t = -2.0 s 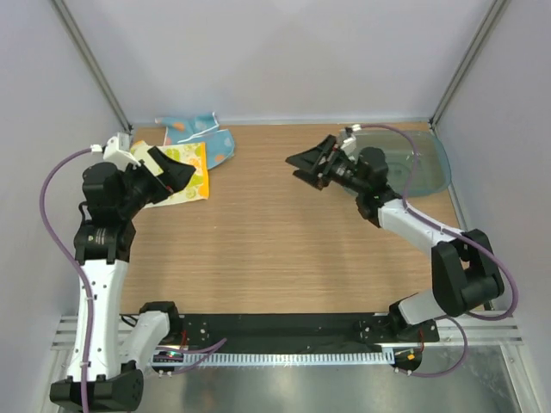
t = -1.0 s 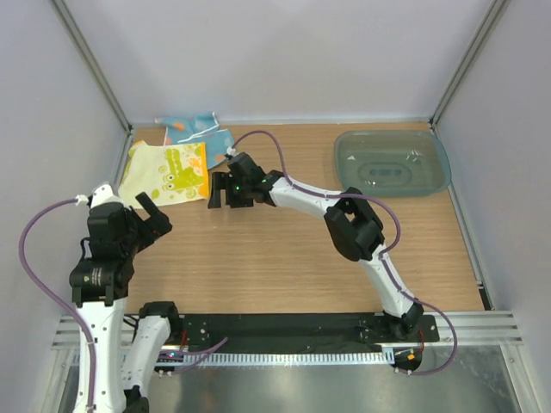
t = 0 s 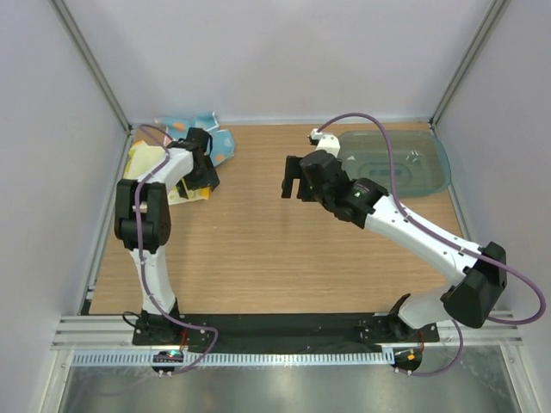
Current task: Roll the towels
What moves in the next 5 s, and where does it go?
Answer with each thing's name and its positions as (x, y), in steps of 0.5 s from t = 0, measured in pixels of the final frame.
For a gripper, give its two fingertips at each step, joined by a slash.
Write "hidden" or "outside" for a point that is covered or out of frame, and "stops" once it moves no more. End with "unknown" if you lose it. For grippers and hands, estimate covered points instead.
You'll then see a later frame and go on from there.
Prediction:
yellow crocodile towel: (166, 175) (165, 175) (164, 175) (185, 178) (240, 216) (242, 217) (242, 217) (246, 220) (262, 232) (277, 246) (277, 246)
robot's left gripper: (190, 197)/(212, 189) (199, 198)/(206, 196) (202, 194)/(203, 194) (237, 172)/(237, 172) (276, 233)/(300, 243) (191, 201)/(218, 198) (170, 216)/(196, 210) (166, 215)/(191, 207) (175, 201)/(197, 193) (206, 190)/(222, 184) (215, 187)/(226, 184)
robot's right gripper: (284, 184)/(314, 185) (287, 194)/(317, 194) (292, 200)/(322, 200) (322, 191)/(355, 193) (345, 210)/(381, 215) (307, 201)/(336, 204) (287, 201)/(306, 202) (297, 200)/(297, 200) (325, 221)/(325, 221) (335, 236)/(335, 236) (335, 236)/(335, 236)

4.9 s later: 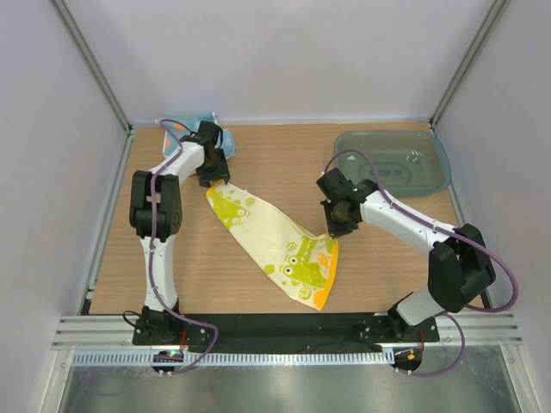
yellow crocodile towel: (277, 246) (278, 245) (279, 242) (268, 252) (272, 250) (269, 228) (266, 222) stops
robot's left gripper: (213, 187)/(227, 183) (221, 185)/(221, 185) (208, 175)/(208, 175) (173, 220)/(173, 220) (195, 225)/(195, 225) (196, 188)/(198, 187) (179, 200)/(196, 195) (189, 254)/(203, 246) (187, 259)/(200, 249) (187, 263)/(194, 258) (191, 259)/(191, 259)
robot's right gripper: (335, 236)/(335, 236) (334, 236)/(334, 236) (339, 219)/(339, 219) (363, 225)/(363, 225) (342, 217)/(342, 217) (324, 179)/(332, 180) (328, 170)/(348, 173) (338, 226)/(357, 229) (340, 228)/(358, 231) (338, 223)/(356, 227) (337, 229)/(350, 233)

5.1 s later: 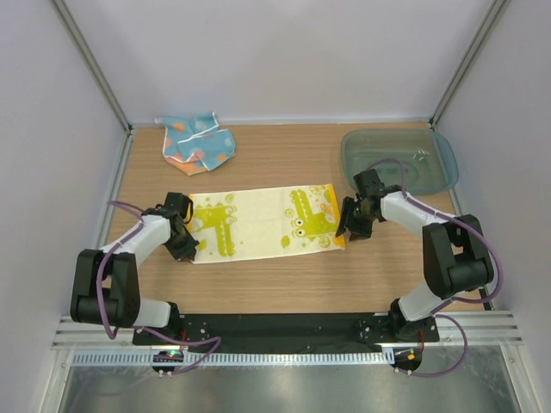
yellow crocodile towel: (265, 223) (264, 223) (263, 224) (263, 229) (263, 236) (263, 241) (263, 237) (263, 232) stops
robot's left gripper: (191, 259)/(191, 259) (190, 254)/(190, 254) (190, 253)/(190, 253) (191, 253)/(191, 253) (189, 258)/(189, 258) (187, 253)/(188, 253) (188, 230)/(188, 230) (187, 222)/(188, 222) (189, 220)/(189, 220) (173, 218)/(189, 211) (186, 244)/(195, 238)
robot's right gripper: (337, 235)/(350, 239) (339, 242)/(346, 244) (339, 247)/(341, 248) (341, 246)/(341, 246) (345, 248)/(345, 248) (343, 244)/(343, 244) (338, 216)/(338, 216) (336, 209)/(336, 209) (336, 207)/(336, 207) (334, 197)/(350, 202) (284, 214)/(284, 214)

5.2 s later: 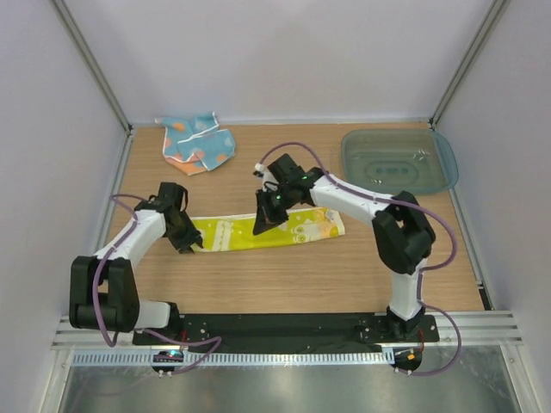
yellow crocodile towel: (263, 230) (263, 231) (263, 231) (263, 230) (261, 228) (259, 224) (258, 222) stops
clear teal plastic bin: (399, 161) (399, 161) (399, 161) (399, 161) (399, 161) (404, 160) (410, 157) stops
robot's left gripper: (195, 250)/(201, 246) (198, 248)/(202, 245) (197, 248)/(201, 246) (196, 247)/(198, 245) (194, 245)/(196, 244) (194, 245)/(196, 243) (194, 245)/(195, 243) (186, 243)/(198, 235) (176, 224)/(192, 217) (176, 227)/(192, 221) (177, 228)/(193, 223)
robot's right gripper: (255, 233)/(255, 233) (226, 247)/(226, 247) (234, 254)/(234, 254) (263, 249)/(263, 249) (290, 244)/(290, 244) (318, 231)/(318, 231) (335, 227)/(335, 227) (326, 213)/(338, 218) (328, 225)/(340, 233) (323, 216)/(333, 222) (329, 219)/(330, 220)

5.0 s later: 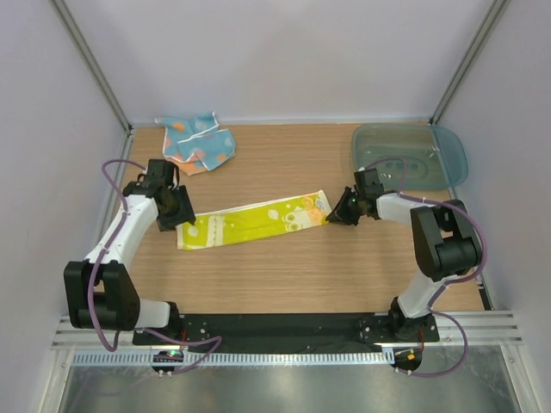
yellow crocodile towel: (255, 221) (284, 222) (272, 223) (260, 223) (251, 226) stops
robot's left gripper: (177, 228)/(193, 223) (179, 228)/(194, 223) (179, 228)/(194, 223) (172, 228)/(189, 223) (169, 230)/(186, 224) (172, 229)/(189, 223) (206, 229)/(220, 224) (222, 233)/(227, 231) (217, 219)/(220, 219) (203, 222)/(214, 220) (220, 230)/(229, 229)
robot's right gripper: (329, 219)/(330, 220) (363, 221)/(364, 222) (316, 197)/(317, 197) (257, 203)/(259, 202) (230, 228)/(239, 224) (224, 231)/(245, 223) (277, 222)/(286, 221) (276, 227)/(285, 226) (277, 233)/(287, 232) (270, 227)/(285, 226) (280, 210)/(284, 210)

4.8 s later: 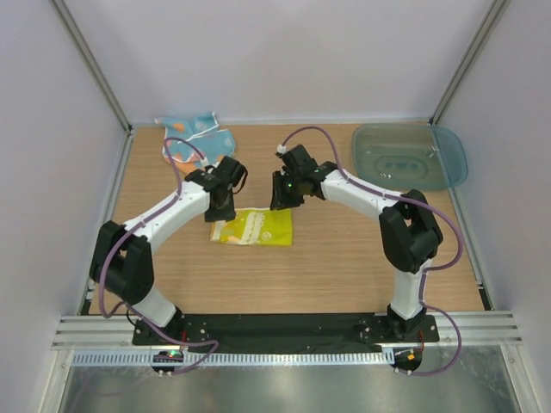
robot's left gripper: (216, 221)/(226, 220) (222, 236)/(230, 235) (220, 231)/(228, 230) (220, 221)/(234, 219) (208, 209)/(223, 208) (203, 219)/(218, 218) (203, 222)/(217, 220) (248, 237)/(262, 241) (270, 257)/(280, 261) (274, 261)/(279, 264) (276, 261)/(277, 261)
robot's right gripper: (272, 208)/(278, 208) (285, 214)/(289, 215) (295, 228)/(299, 229) (295, 221)/(306, 222) (281, 239)/(293, 240) (277, 252)/(283, 252) (268, 264)/(286, 263) (318, 226)/(340, 231) (322, 231)/(343, 236) (318, 235)/(338, 239) (290, 232)/(306, 238)

